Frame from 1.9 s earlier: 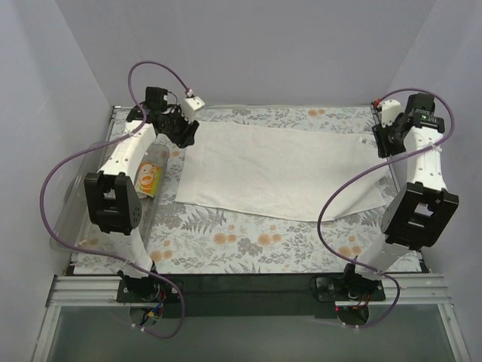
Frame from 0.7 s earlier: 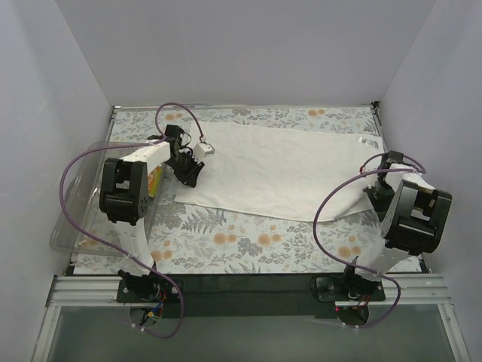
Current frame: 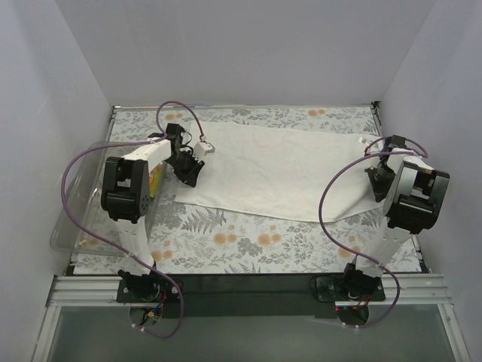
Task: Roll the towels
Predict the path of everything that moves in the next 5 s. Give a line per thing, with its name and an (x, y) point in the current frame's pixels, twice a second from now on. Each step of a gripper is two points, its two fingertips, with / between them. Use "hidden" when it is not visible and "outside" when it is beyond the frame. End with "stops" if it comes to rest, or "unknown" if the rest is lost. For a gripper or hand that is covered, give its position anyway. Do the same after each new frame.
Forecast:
white towel: (281, 171) (281, 176) (281, 178) (281, 179) (283, 182) stops
robot's left gripper: (194, 184)/(196, 186) (189, 193)/(191, 195) (187, 195)/(188, 198) (183, 210)/(184, 213) (182, 211)/(183, 214) (188, 180)/(191, 187) (198, 137)/(205, 145) (194, 136)/(203, 145) stops
robot's right gripper: (378, 201)/(380, 201) (388, 222)/(392, 221) (388, 214)/(392, 213) (389, 223)/(392, 222) (396, 231)/(400, 229) (391, 198)/(403, 194) (387, 141)/(396, 139) (373, 144)/(382, 143) (371, 143)/(381, 142) (370, 142)/(373, 142) (370, 142)/(374, 142)

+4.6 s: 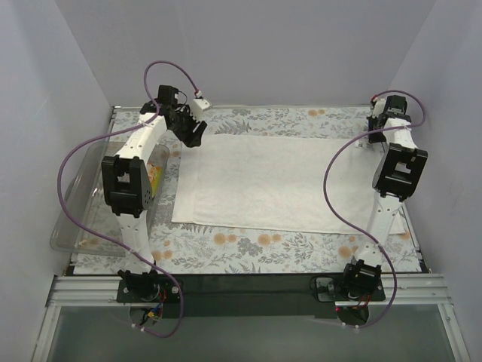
robot's left gripper: (193, 135)/(201, 144) (193, 134)/(201, 142) (193, 135)/(201, 143) (193, 136)/(200, 144) (192, 128)/(200, 135) (181, 142)/(188, 147) (177, 130)/(186, 135) (180, 134)/(188, 139) (184, 135)/(185, 136) (177, 123)/(178, 124) (177, 128)/(187, 134)

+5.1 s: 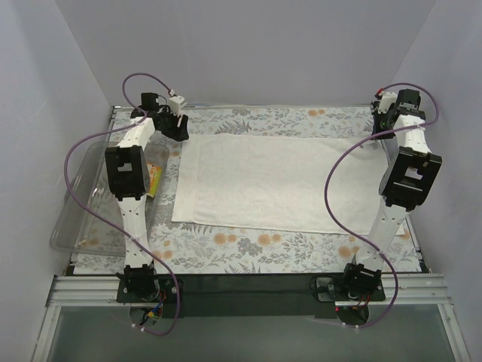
white towel: (285, 185) (285, 185) (285, 185) (284, 183) (284, 182) (284, 182) (284, 189) (284, 196) (284, 202) stops
robot's left gripper: (179, 132)/(189, 137) (181, 134)/(190, 139) (185, 135)/(191, 139) (187, 137)/(189, 138) (187, 131)/(189, 132) (174, 127)/(175, 128) (164, 149)/(165, 150) (165, 184)/(165, 186) (165, 196)/(166, 198) (165, 192)/(165, 194) (164, 200)/(164, 202)
robot's right gripper: (373, 138)/(374, 138) (373, 139)/(374, 139) (372, 140)/(373, 139) (372, 141)/(373, 141) (372, 142)/(373, 142) (379, 140)/(380, 140) (386, 159)/(387, 158) (387, 184)/(388, 184) (385, 194)/(386, 193) (394, 192)/(395, 191) (389, 208)/(390, 208)

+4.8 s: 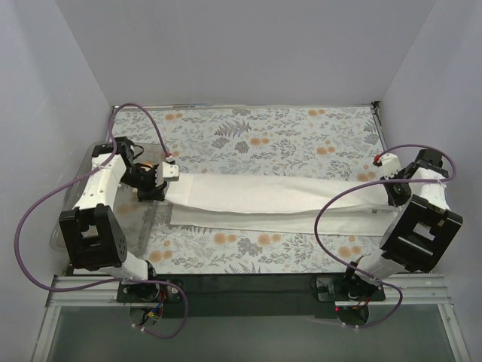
robot's left gripper: (164, 198)/(164, 200) (165, 204)/(165, 206) (167, 192)/(167, 194) (174, 213)/(174, 215) (172, 201)/(172, 203) (176, 171)/(177, 173) (173, 200)/(173, 202) (177, 212)/(177, 214) (178, 214)/(177, 220) (188, 208)/(188, 212) (189, 221)/(189, 222)
robot's right gripper: (391, 203)/(392, 203) (388, 211)/(389, 211) (401, 195)/(403, 195) (400, 204)/(401, 203) (399, 207)/(400, 207) (407, 183)/(408, 183) (399, 205)/(400, 204) (398, 208)/(399, 207) (398, 209)/(399, 208) (400, 205)/(401, 205) (407, 197)/(408, 196)

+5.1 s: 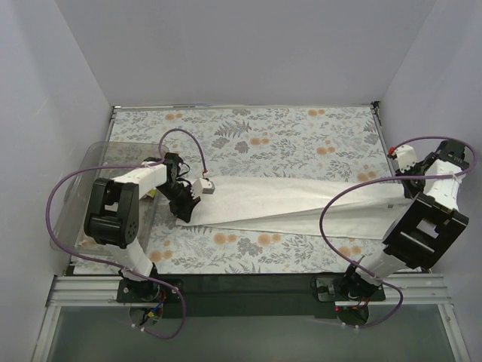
robot's left gripper: (189, 221)/(189, 223) (189, 222)/(189, 223) (189, 222)/(189, 223) (188, 221)/(189, 222) (188, 209)/(189, 210) (191, 205)/(192, 207) (190, 207)/(191, 209) (181, 203)/(183, 205) (181, 199)/(183, 202) (179, 193)/(182, 197) (181, 188)/(185, 193)
robot's right gripper: (408, 196)/(409, 195) (415, 209)/(416, 208) (399, 235)/(400, 234) (407, 226)/(414, 222) (405, 208)/(417, 200) (392, 210)/(401, 204) (394, 214)/(405, 211) (395, 198)/(404, 195) (388, 202)/(397, 200) (389, 207)/(398, 207) (386, 210)/(390, 211)

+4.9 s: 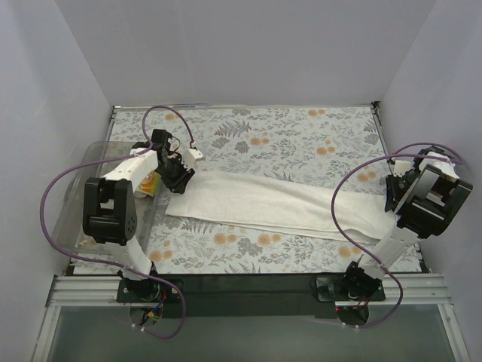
white towel: (285, 207) (285, 207) (285, 207) (285, 206) (284, 206) (282, 200) (280, 195) stops
robot's left gripper: (181, 187)/(184, 192) (180, 197)/(181, 198) (180, 197)/(181, 198) (183, 192)/(186, 196) (189, 169)/(192, 174) (187, 177)/(188, 179) (193, 159)/(197, 165) (195, 181)/(199, 185) (193, 186)/(197, 190) stops
robot's right gripper: (386, 210)/(392, 211) (393, 206)/(394, 206) (397, 202)/(398, 202) (391, 199)/(402, 199) (386, 184)/(394, 182) (376, 200)/(379, 200) (368, 179)/(375, 177) (325, 207)/(327, 204) (311, 220)/(313, 214) (312, 213)/(312, 211) (313, 215)/(313, 214)

